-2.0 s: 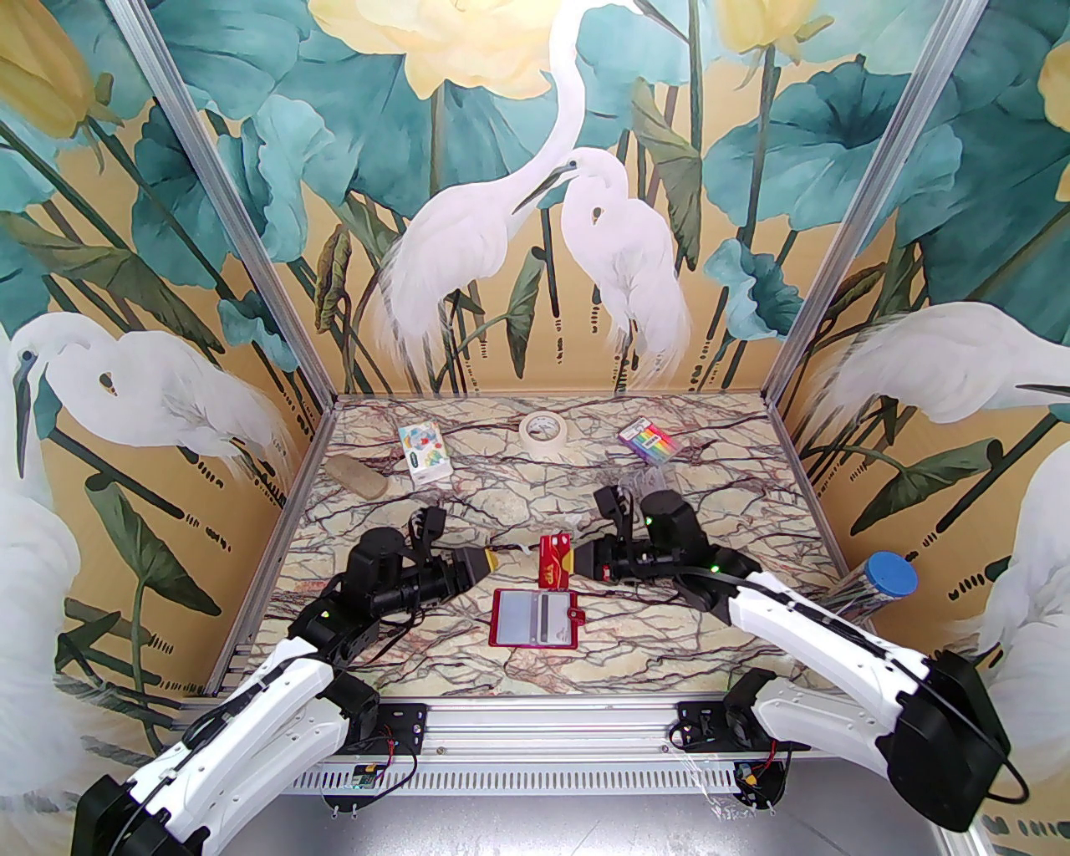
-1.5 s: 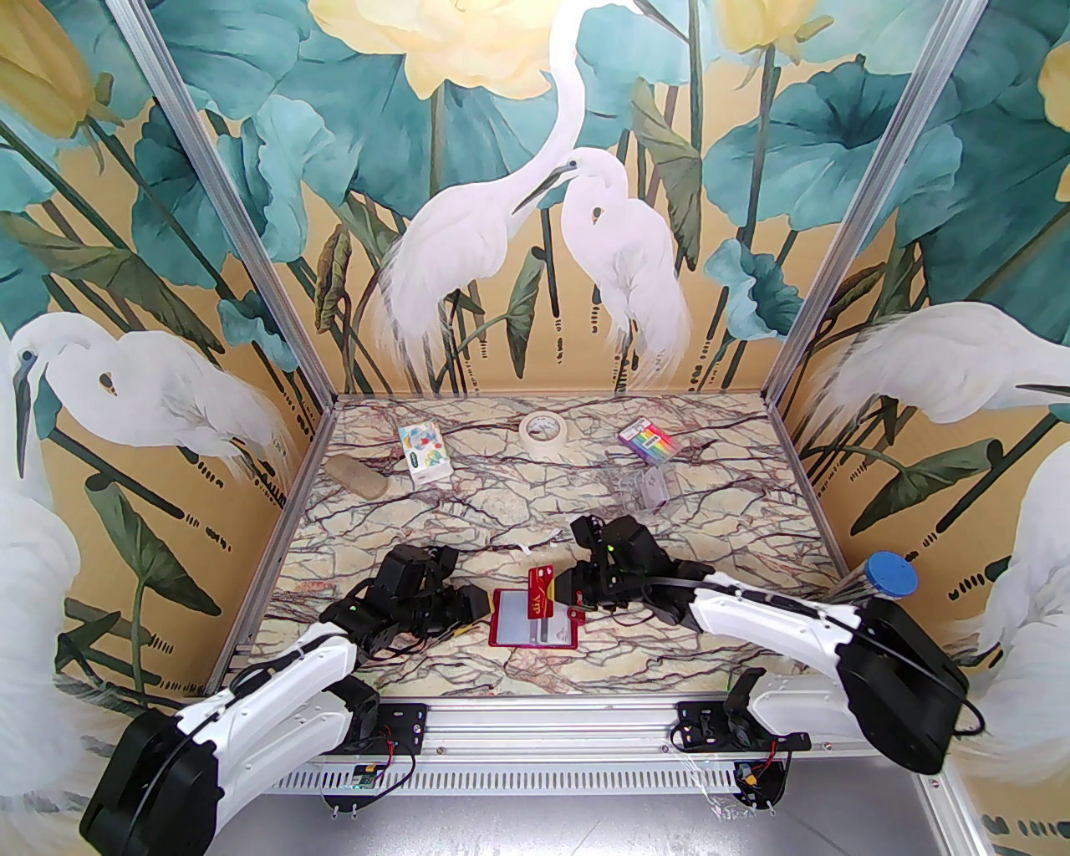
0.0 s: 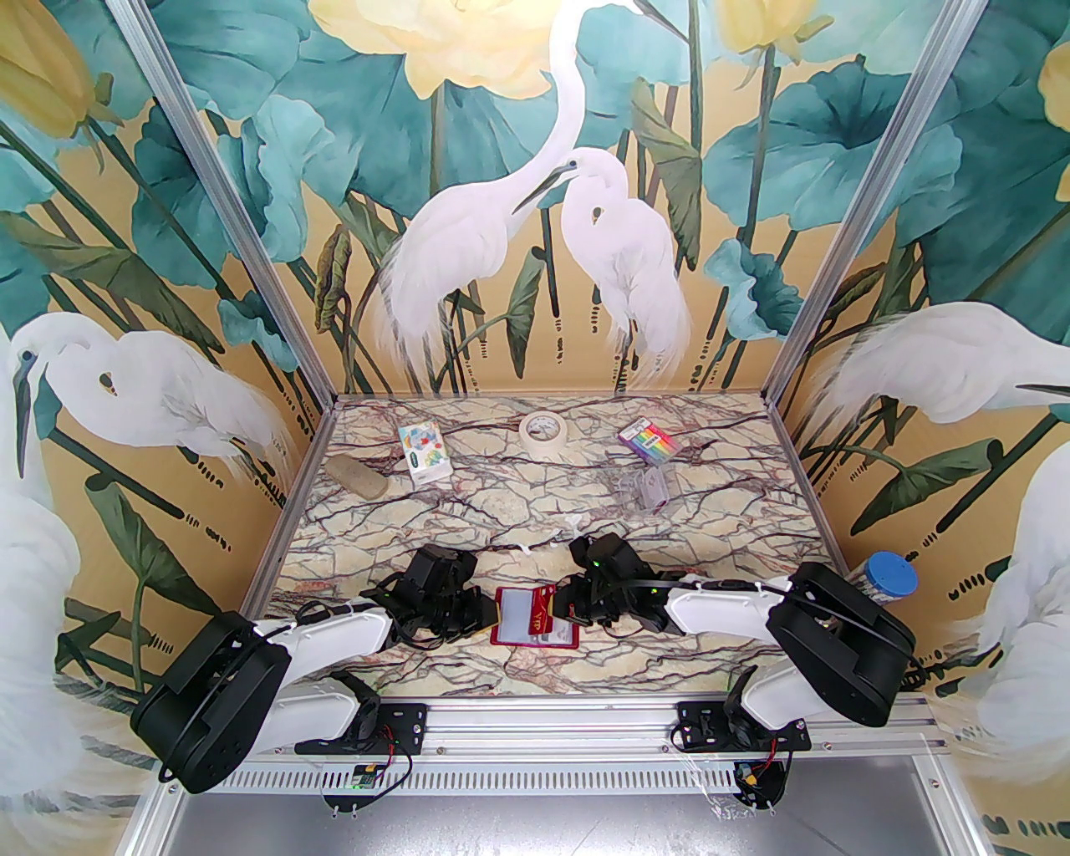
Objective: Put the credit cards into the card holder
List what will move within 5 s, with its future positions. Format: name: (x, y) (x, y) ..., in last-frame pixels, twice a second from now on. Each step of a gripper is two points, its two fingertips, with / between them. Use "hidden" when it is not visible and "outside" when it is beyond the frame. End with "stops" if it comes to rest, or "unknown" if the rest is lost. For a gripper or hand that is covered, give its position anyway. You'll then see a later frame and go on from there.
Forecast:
right gripper: (550, 609)/(550, 604) (551, 610)/(551, 605) (553, 612)/(553, 607) (551, 613)/(551, 608) (542, 612)/(542, 607) (540, 611)/(540, 606) (537, 610)/(537, 605) (530, 610)/(530, 605) stops

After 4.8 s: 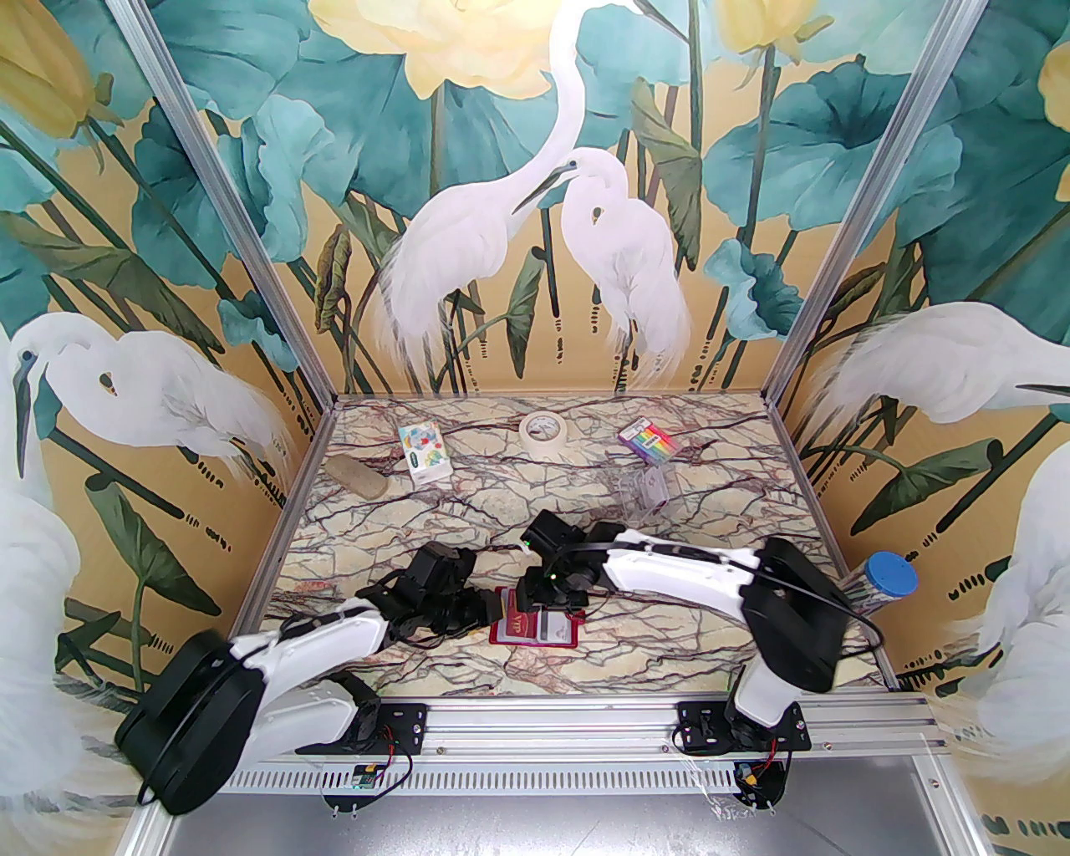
left gripper: (502, 612)/(502, 607) (499, 614)/(499, 609) (497, 615)/(497, 610) (497, 615)/(497, 610) (497, 615)/(497, 610) (497, 615)/(497, 610) (497, 615)/(497, 610) (500, 614)/(500, 609) (513, 610)/(513, 605) (526, 603)/(526, 597) (538, 601)/(538, 594)
right gripper: (518, 605)/(518, 600) (531, 615)/(531, 609) (542, 624)/(542, 619) (544, 627)/(544, 622) (545, 627)/(545, 622) (545, 625)/(545, 620) (553, 619)/(553, 614) (563, 612)/(563, 607) stops

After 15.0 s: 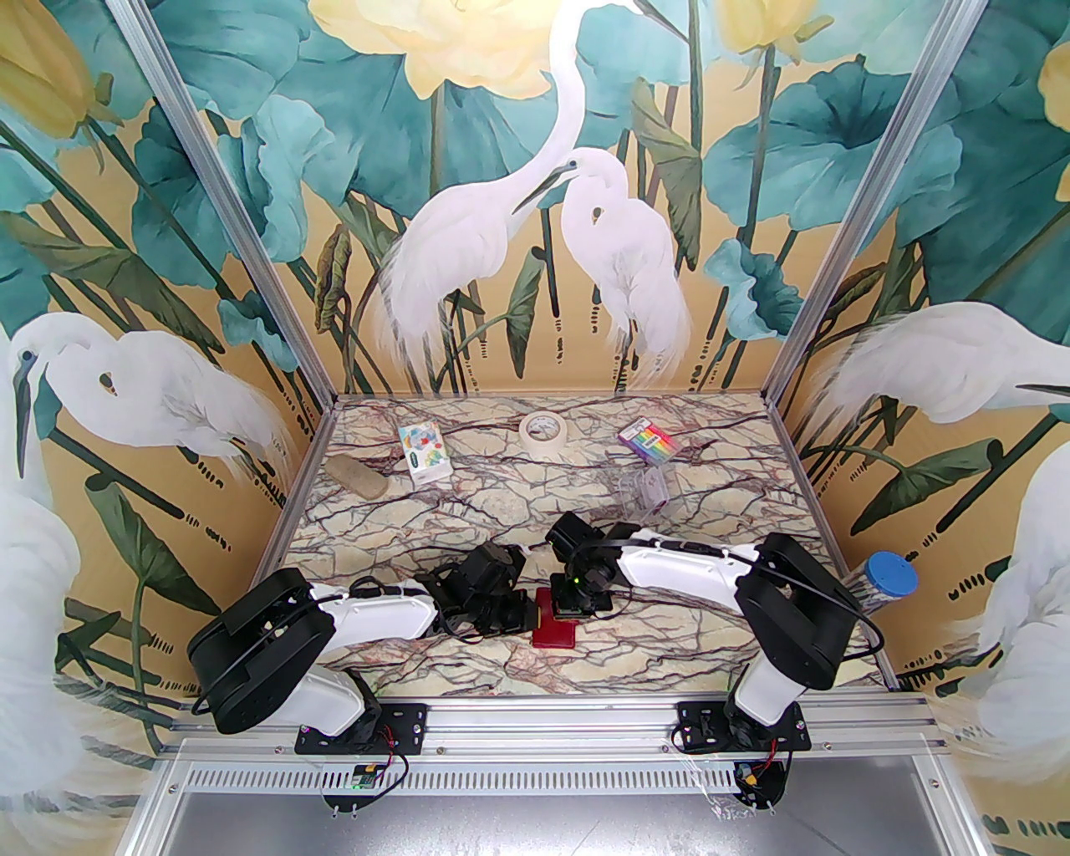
left gripper: (540, 620)/(540, 614) (540, 620)/(540, 614) (540, 620)/(540, 614) (541, 620)/(541, 613) (547, 619)/(547, 612) (547, 619)/(547, 612) (547, 619)/(547, 612) (547, 619)/(547, 612) (547, 619)/(547, 612) (547, 619)/(547, 612) (526, 568)/(524, 562)
right gripper: (555, 614)/(555, 609) (555, 614)/(555, 609) (555, 614)/(555, 609) (556, 613)/(556, 608) (558, 612)/(558, 607) (565, 609)/(565, 604) (565, 609)/(565, 604) (563, 610)/(563, 605) (563, 610)/(563, 605) (562, 610)/(562, 605) (555, 556)/(555, 551)

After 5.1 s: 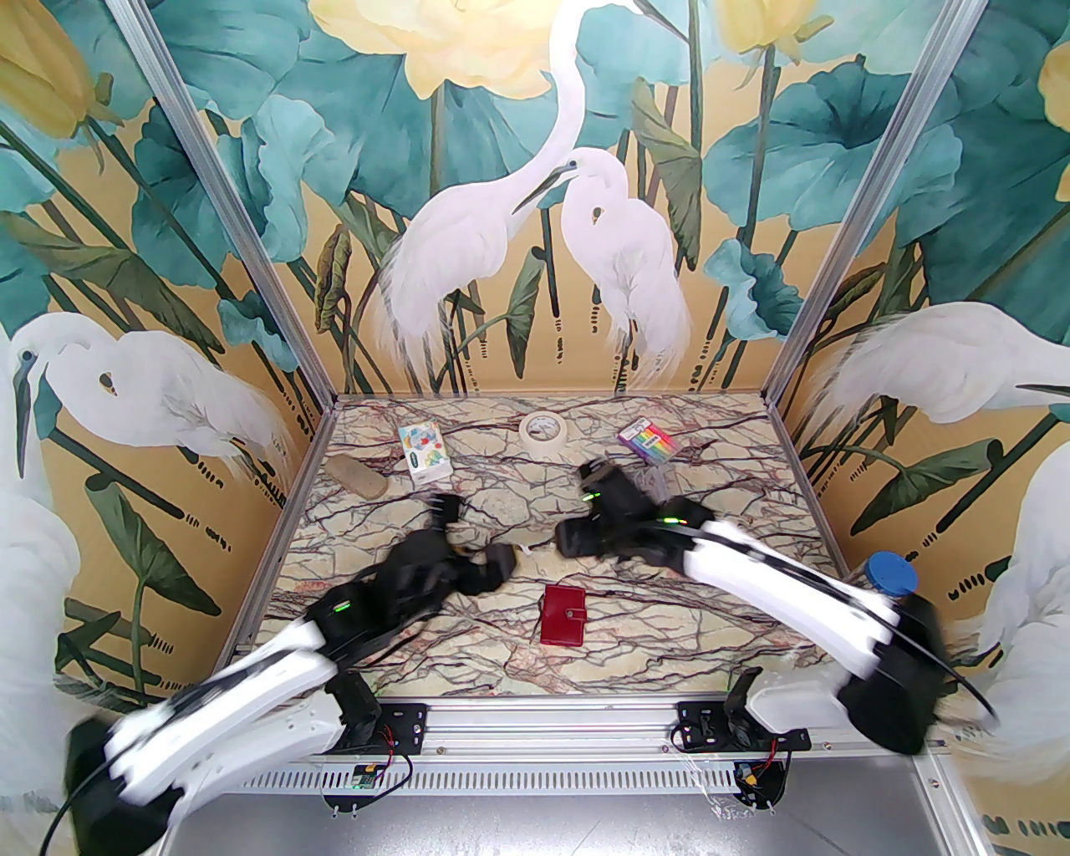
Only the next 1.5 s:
left gripper: (522, 558)/(520, 552) (482, 531)/(455, 529) (443, 504)/(390, 505) (420, 488)/(351, 492)
right gripper: (553, 545)/(553, 540) (606, 521)/(635, 522) (658, 496)/(717, 504) (689, 481)/(766, 493)

